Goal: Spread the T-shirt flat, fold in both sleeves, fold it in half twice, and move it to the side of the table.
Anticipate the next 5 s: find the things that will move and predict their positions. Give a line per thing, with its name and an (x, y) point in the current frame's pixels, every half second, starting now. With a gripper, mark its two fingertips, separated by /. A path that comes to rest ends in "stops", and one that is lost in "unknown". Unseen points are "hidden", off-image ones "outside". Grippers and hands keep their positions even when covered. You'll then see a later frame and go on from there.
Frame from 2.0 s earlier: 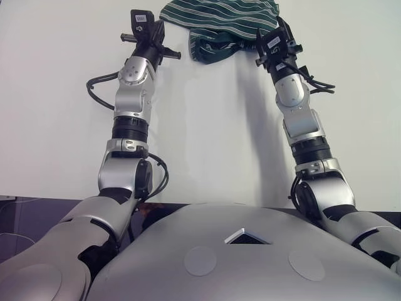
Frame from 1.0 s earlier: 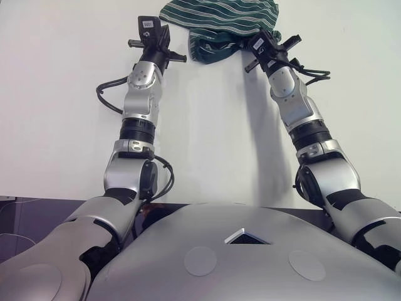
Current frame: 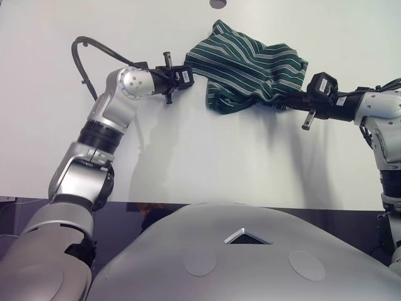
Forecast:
green striped T-shirt: (246, 70) (246, 70) (246, 69) (247, 69) (250, 68) (250, 67) (247, 67) (244, 68) (240, 60) (241, 41) hidden
left gripper: (187, 79)/(188, 81) (191, 63)/(192, 70) (164, 1)/(167, 4) (193, 45)/(194, 49) (204, 60)/(205, 64) (201, 62)/(202, 65) (196, 68)/(197, 70) (192, 73)/(193, 76) (181, 68)/(182, 71) outside outside
right gripper: (276, 103)/(277, 100) (266, 105)/(266, 102) (286, 49)/(288, 45) (280, 55)/(282, 50) (285, 40)/(288, 34) (292, 29)/(296, 23) (296, 30)/(300, 25) (300, 32)/(304, 27) (304, 24)/(308, 19) outside outside

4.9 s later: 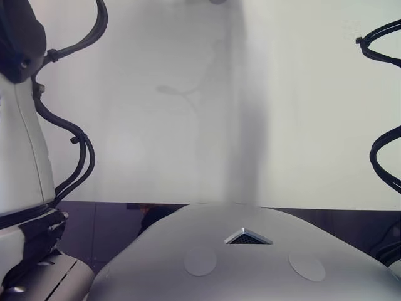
green striped T-shirt: hidden (226, 26) (227, 82) (225, 76) (225, 78) (225, 79) (224, 81) (225, 82) stops
left gripper: outside outside (164, 143)/(164, 153) (163, 56)/(163, 59) (172, 75)/(172, 78) (180, 93)/(180, 96) (184, 104)/(185, 107) (173, 85)/(174, 88) (162, 66)/(163, 69) (152, 49)/(154, 53) (158, 40)/(161, 43)
right gripper: outside outside (278, 158)/(278, 149) (302, 78)/(302, 72) (287, 84)/(287, 79) (272, 90)/(272, 86) (259, 96)/(259, 93) (254, 105)/(254, 102) (249, 114)/(249, 111) (245, 122)/(245, 119) (246, 122)/(246, 119)

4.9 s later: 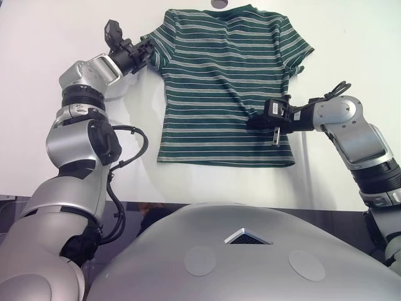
green striped T-shirt: (227, 85) (227, 85) (227, 85) (227, 85) (227, 86) (226, 88) (224, 88) (224, 88) (227, 75) (230, 61) (231, 69)
left gripper: (151, 41)/(154, 45) (188, 35)/(190, 38) (203, 28)/(211, 39) (207, 37)/(217, 51) (215, 66)/(223, 78) (220, 88)/(227, 98) (162, 107)/(164, 129) (173, 129)/(169, 147) (175, 83)/(173, 94) (176, 38)/(177, 41) (188, 66)/(189, 69)
right gripper: (246, 125)/(246, 122) (245, 111)/(245, 108) (285, 71)/(287, 67) (302, 54)/(304, 51) (284, 48)/(286, 45) (253, 45)/(254, 41) (285, 130)/(290, 105) (273, 155)/(271, 136) (272, 95)/(271, 83) (271, 34)/(272, 31) (267, 61)/(268, 57)

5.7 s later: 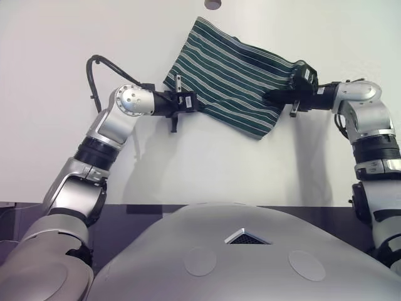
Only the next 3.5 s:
green striped T-shirt: (232, 79) (222, 83) (212, 87) (204, 89) (205, 87) (200, 76) (198, 76) (276, 52)
left gripper: (204, 105)/(204, 108) (191, 111)/(191, 117) (178, 117)/(178, 126) (169, 117)/(169, 127) (175, 95)/(175, 100) (164, 59)/(165, 62) (146, 44)/(148, 46) (115, 10)/(117, 9)
right gripper: (263, 97)/(263, 95) (252, 115)/(253, 108) (241, 133)/(243, 122) (233, 139)/(237, 126) (242, 99)/(243, 93) (221, 56)/(221, 52) (202, 53)/(203, 50) (286, 68)/(288, 59)

